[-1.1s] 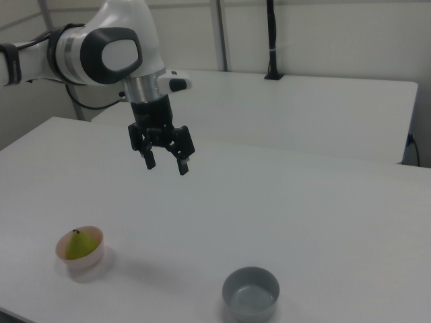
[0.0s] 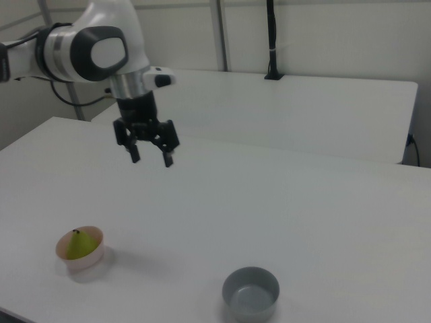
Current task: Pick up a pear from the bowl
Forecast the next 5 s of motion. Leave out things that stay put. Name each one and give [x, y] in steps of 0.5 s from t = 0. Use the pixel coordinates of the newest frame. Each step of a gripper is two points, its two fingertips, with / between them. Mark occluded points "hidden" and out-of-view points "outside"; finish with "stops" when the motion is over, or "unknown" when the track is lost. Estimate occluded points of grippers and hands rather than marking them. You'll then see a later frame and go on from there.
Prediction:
green pear: [82, 248] [82, 248] [82, 248] [82, 248] [82, 248] [82, 246] [80, 238] [73, 204] [126, 196] [152, 202] [162, 217]
gripper: [170, 166]/[139, 162] [106, 157]/[73, 156] [94, 184]/[59, 184] [96, 223]/[61, 225] [97, 241]/[66, 246] [93, 245]/[68, 249] [90, 235]/[64, 239] [83, 201]/[56, 204] [136, 193]/[111, 193] [167, 199]/[141, 198] [181, 224]/[157, 223]

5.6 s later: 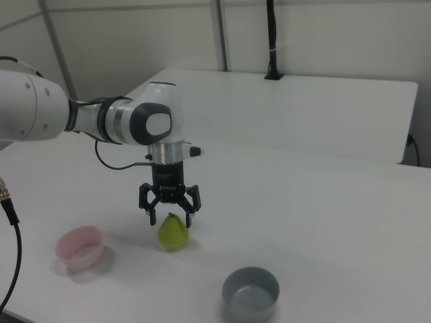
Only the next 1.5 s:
gripper: [188, 228]/[156, 226] [191, 207]/[158, 206] [183, 161]/[154, 156] [193, 165]/[165, 158]

